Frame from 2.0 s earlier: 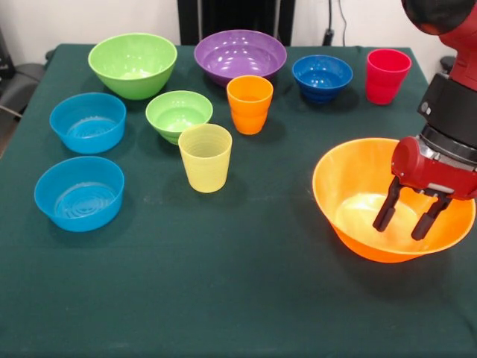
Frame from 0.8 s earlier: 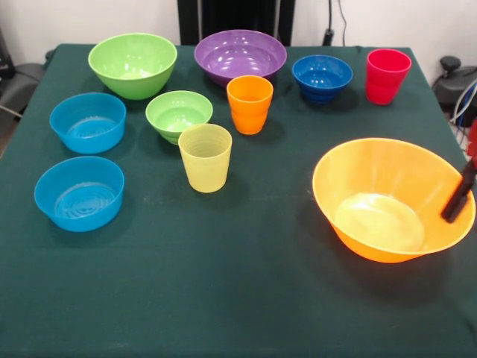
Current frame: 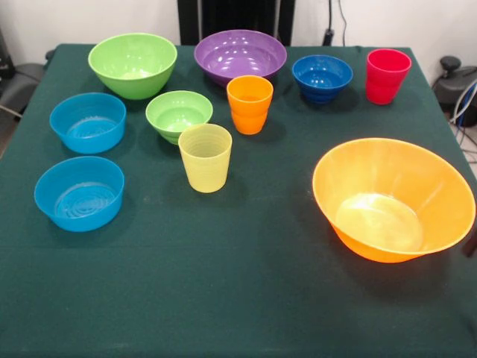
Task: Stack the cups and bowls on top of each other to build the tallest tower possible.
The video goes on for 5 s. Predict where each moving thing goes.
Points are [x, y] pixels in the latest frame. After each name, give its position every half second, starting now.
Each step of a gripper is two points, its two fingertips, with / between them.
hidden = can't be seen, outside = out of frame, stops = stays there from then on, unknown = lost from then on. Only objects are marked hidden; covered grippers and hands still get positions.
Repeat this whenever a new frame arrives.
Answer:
large orange bowl: [394, 200] [394, 200] [388, 193] [388, 193] [389, 192] [392, 189] [399, 184] [405, 184] [405, 193] stops
gripper: outside [475, 260]/[445, 248] [460, 225]/[434, 211] [453, 219]/[428, 203] [452, 223]/[426, 208] [441, 231]/[416, 217] [449, 244]/[423, 229] [456, 249]/[430, 234] [456, 238]/[431, 222] [462, 236]/[436, 220] [471, 244]/[444, 228]

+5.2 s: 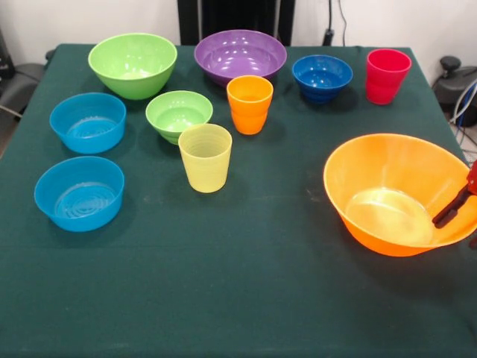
large orange bowl: [405, 195] [403, 197] [401, 194] [401, 194] [392, 191] [381, 182] [422, 176] [463, 194] hidden [476, 198] [476, 184]
gripper: [473, 247]/[445, 230] [465, 241]/[462, 239] [466, 226]/[466, 226] [468, 230]/[468, 230] [460, 227]/[460, 227] [448, 202]/[448, 202] outside outside outside outside outside

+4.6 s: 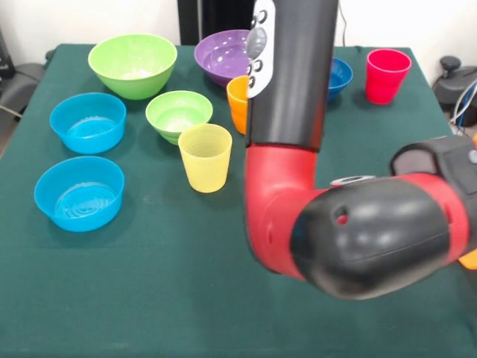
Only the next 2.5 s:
large orange bowl: [476, 198] [476, 179] [473, 166] [465, 156] [459, 148] [453, 142]
gripper: outside outside outside [467, 126]/[467, 126] [455, 114]/[455, 114] [446, 110]/[446, 110]

